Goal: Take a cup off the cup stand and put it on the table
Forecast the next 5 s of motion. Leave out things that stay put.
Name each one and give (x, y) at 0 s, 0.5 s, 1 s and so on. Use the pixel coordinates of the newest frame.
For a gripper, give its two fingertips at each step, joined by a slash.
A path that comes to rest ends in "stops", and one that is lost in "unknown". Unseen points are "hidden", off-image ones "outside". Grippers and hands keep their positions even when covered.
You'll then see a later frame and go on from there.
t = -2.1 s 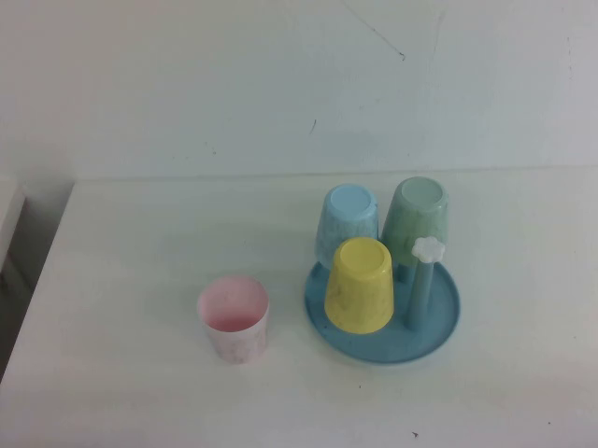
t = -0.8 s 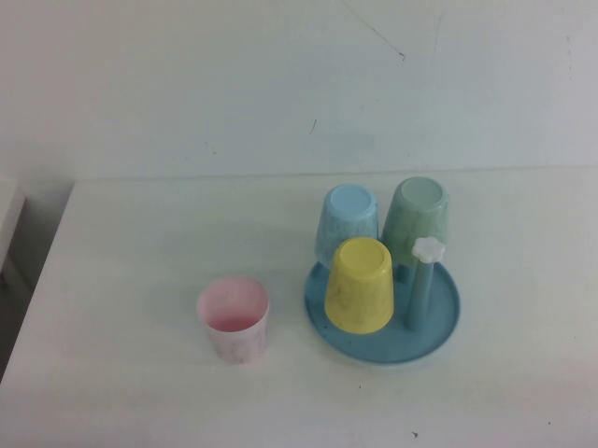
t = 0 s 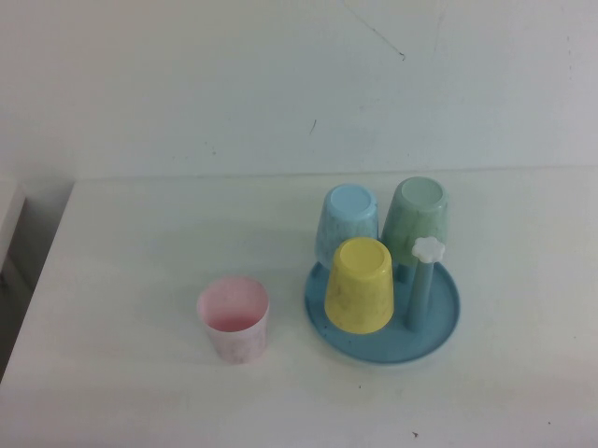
robot's left gripper: outside outside outside outside outside outside (45, 287)/(46, 287) (143, 277)/(143, 277) (162, 284)/(162, 284) (174, 276)/(174, 276) (177, 273)/(177, 273)
robot's right gripper: outside outside outside outside outside outside outside (485, 193)/(485, 193) (405, 181)/(428, 150) (405, 219)/(433, 184) (417, 191)/(431, 173)

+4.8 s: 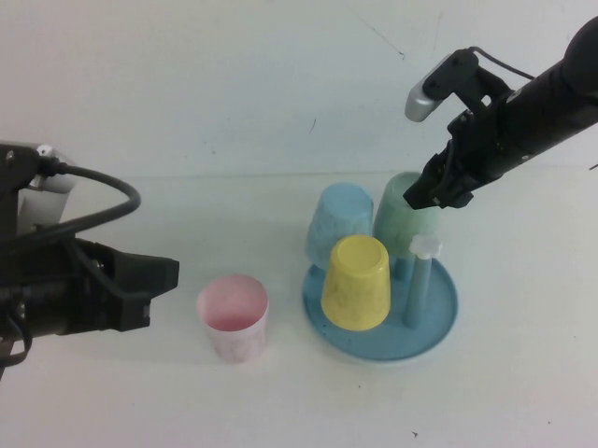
green cup: (406, 216) (407, 218) (407, 218) (406, 218) (411, 194) (397, 78) (302, 25) (282, 19) (226, 45) (192, 43) (196, 53)
robot's left gripper: (176, 274)/(176, 275) (177, 272)/(177, 272) (179, 273)/(179, 273) (190, 272)/(190, 272) (196, 261)/(196, 261) (221, 178)/(221, 178) (203, 130)/(227, 96) (189, 84)/(212, 40) (180, 55)/(199, 17) (183, 33)/(186, 26) (203, 41)/(203, 40)
robot's right gripper: (409, 203)/(428, 181) (413, 178)/(434, 155) (395, 201)/(426, 169) (394, 216)/(417, 184) (401, 190)/(420, 160) (406, 49)/(435, 20) outside outside outside outside/(228, 10) outside

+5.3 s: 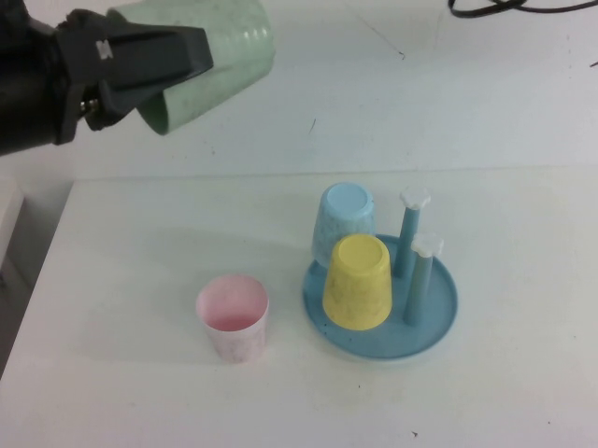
green cup: (198, 60) (138, 91) (191, 176) (225, 225) (234, 238) stops
robot's left gripper: (208, 56)/(208, 56) (159, 99)/(160, 99) (233, 179)/(234, 179) (247, 236)/(248, 236) (241, 224)/(263, 235) (228, 114)/(231, 115) outside (31, 132)/(31, 132) (13, 261)/(13, 261) outside outside

